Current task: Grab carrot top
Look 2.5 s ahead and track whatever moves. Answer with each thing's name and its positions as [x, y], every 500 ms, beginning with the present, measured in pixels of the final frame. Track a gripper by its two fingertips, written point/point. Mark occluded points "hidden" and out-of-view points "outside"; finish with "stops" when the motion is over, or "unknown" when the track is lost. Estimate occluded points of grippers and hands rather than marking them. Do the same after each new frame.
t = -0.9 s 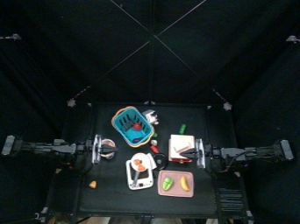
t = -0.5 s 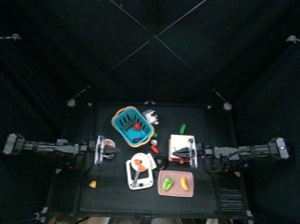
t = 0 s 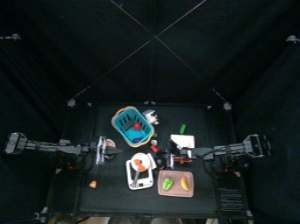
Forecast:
robot's right gripper: [155, 155]/[155, 155] [142, 159]/[142, 156] [138, 166]/[139, 156] [136, 169]/[137, 159] stops

